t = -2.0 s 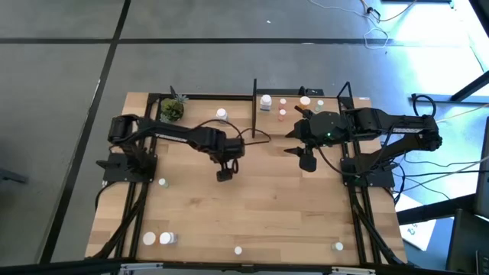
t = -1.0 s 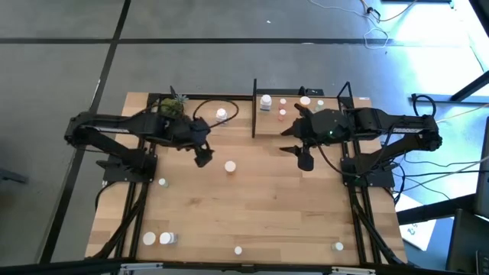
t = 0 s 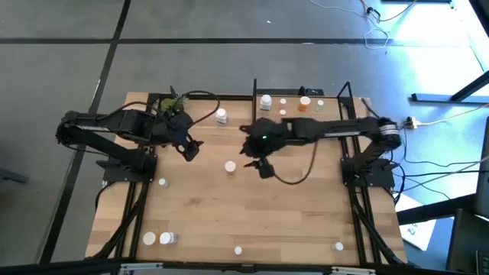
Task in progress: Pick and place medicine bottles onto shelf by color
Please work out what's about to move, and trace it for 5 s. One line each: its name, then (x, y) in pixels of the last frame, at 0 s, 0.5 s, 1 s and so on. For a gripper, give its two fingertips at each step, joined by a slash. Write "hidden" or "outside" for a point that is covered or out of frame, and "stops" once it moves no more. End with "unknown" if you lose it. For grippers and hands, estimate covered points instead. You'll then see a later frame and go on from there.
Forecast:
robot's left gripper: (191, 126)/(203, 143) (190, 126)/(202, 143) (190, 127)/(202, 143) (190, 127)/(202, 143) (191, 126)/(202, 143) (195, 142)/(197, 162) stops
robot's right gripper: (244, 167)/(240, 155) (239, 173)/(236, 161) (238, 172)/(236, 163) (235, 172)/(232, 160) (234, 171)/(232, 159) (234, 170)/(232, 158) (233, 170)/(232, 158) (233, 171)/(231, 159) (232, 171)/(230, 157) stops

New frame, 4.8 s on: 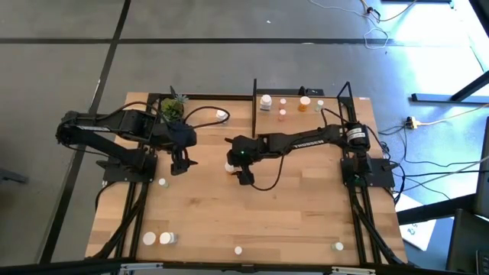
robot's left gripper: (196, 142)/(197, 163) (196, 142)/(197, 163) (196, 142)/(197, 163) (196, 142)/(197, 163) (196, 142)/(198, 163) (197, 142)/(198, 163) (197, 140)/(198, 161) (197, 135)/(200, 156) (195, 124)/(196, 146) (192, 117)/(194, 140) (192, 115)/(194, 137)
robot's right gripper: (231, 174)/(230, 159) (231, 176)/(229, 161) (230, 176)/(228, 162) (229, 174)/(228, 164) (229, 173)/(229, 163) (231, 170)/(232, 160) (232, 167)/(232, 156) (239, 156)/(241, 145) (258, 142)/(262, 130) (264, 128)/(270, 117) (287, 119)/(297, 111)

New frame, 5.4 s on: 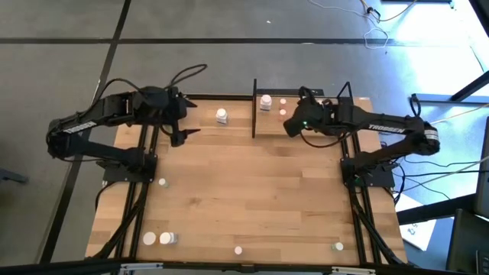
robot's left gripper: (198, 107)/(201, 129) (201, 103)/(204, 125) (201, 100)/(205, 121) stops
robot's right gripper: (294, 115)/(304, 110) (298, 114)/(308, 111) (298, 118)/(308, 115) (299, 118)/(308, 114) (298, 119)/(308, 115) (298, 119)/(308, 116) (298, 118)/(310, 114) (296, 114)/(308, 109) (294, 106)/(306, 100) (293, 133)/(301, 127) (301, 126)/(301, 125)

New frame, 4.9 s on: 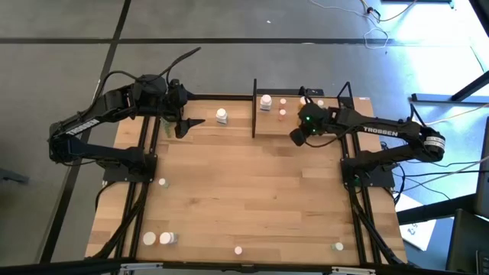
robot's left gripper: (201, 99)/(205, 120) (201, 99)/(205, 120) (201, 99)/(205, 120) (201, 99)/(205, 120) (200, 100)/(204, 121) (194, 105)/(199, 125) (192, 106)/(197, 126) (197, 113)/(196, 135) (199, 119)/(194, 140) (199, 116)/(197, 137) (202, 112)/(200, 134)
robot's right gripper: (300, 127)/(301, 126) (300, 129)/(300, 129) (301, 126)/(301, 126) (303, 123)/(303, 122) (296, 120)/(297, 120) (299, 136)/(299, 136) (325, 180)/(325, 179) (346, 214)/(346, 213) (346, 220)/(349, 218) (343, 224)/(352, 216) (338, 243)/(346, 234)

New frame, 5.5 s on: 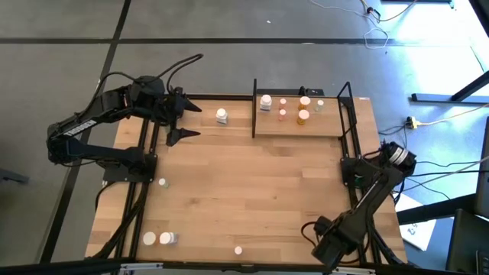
robot's right gripper: (339, 249)/(346, 239) (336, 253)/(342, 243) (337, 252)/(343, 242) (335, 251)/(341, 242) (337, 249)/(340, 243) (332, 249)/(335, 243) (317, 242)/(321, 237) (304, 199)/(309, 194) (299, 157)/(303, 153) (306, 124)/(311, 123) (321, 123)/(327, 122)

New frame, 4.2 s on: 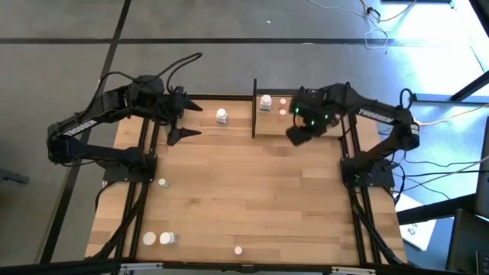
robot's left gripper: (203, 111)/(201, 133) (203, 111)/(201, 133) (208, 110)/(209, 130) (215, 107)/(216, 128) stops
robot's right gripper: (302, 141)/(307, 138) (311, 118)/(316, 117) (320, 121)/(325, 120) (316, 118)/(321, 117) (316, 120)/(321, 118) (315, 119)/(320, 118) (316, 120)/(321, 119) (313, 117)/(319, 116) (313, 119)/(319, 119) stops

